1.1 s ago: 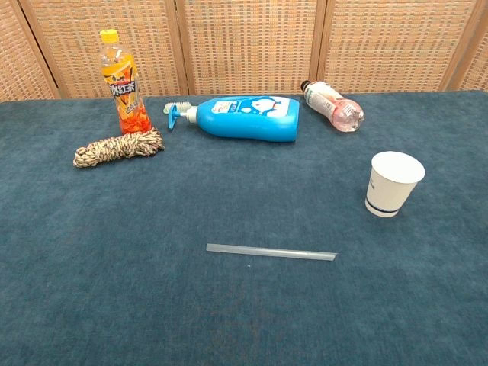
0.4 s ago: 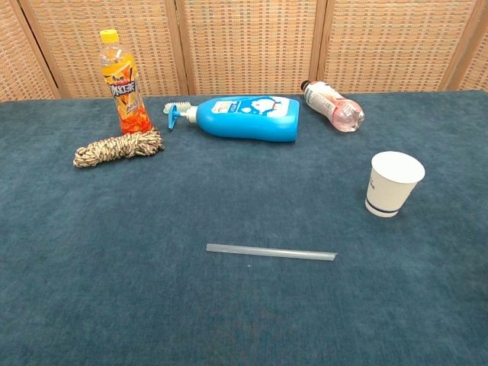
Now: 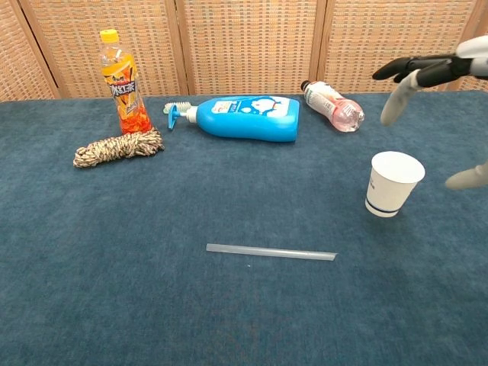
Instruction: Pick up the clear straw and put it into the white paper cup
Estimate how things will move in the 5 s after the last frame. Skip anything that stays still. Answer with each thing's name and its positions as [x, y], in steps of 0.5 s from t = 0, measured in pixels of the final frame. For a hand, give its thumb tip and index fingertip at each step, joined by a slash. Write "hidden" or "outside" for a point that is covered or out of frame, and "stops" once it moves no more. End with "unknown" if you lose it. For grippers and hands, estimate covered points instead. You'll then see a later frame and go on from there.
clear plastic straw: [271, 252] [271, 252] [271, 252] [271, 252] [270, 257] [273, 268] [269, 261] [258, 185] [314, 90] [380, 101] [379, 119]
five-fingered robot hand: [448, 184]/[386, 122] [330, 210]/[302, 176] [270, 244]/[258, 221] [260, 258]/[250, 238] [250, 272]/[240, 252] [252, 277]/[249, 264] [252, 272]/[249, 263] [239, 186]/[238, 177] [300, 78]/[300, 70] [370, 83]/[372, 74] [369, 102]/[370, 94]

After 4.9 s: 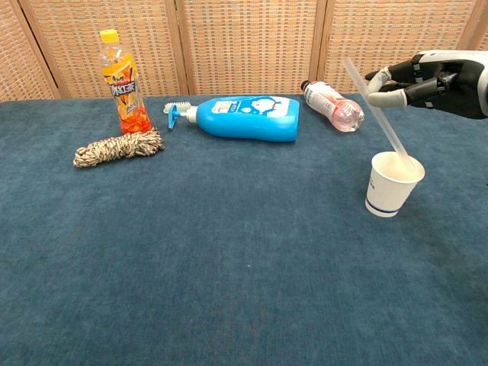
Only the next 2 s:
clear plastic straw: [380, 116] [375, 130] [374, 138] [371, 149] [372, 154]
five-fingered robot hand: [370, 99]/[371, 91] [365, 115]/[367, 108] [363, 124]/[364, 115] [361, 137]/[353, 110] [389, 132]/[368, 76]

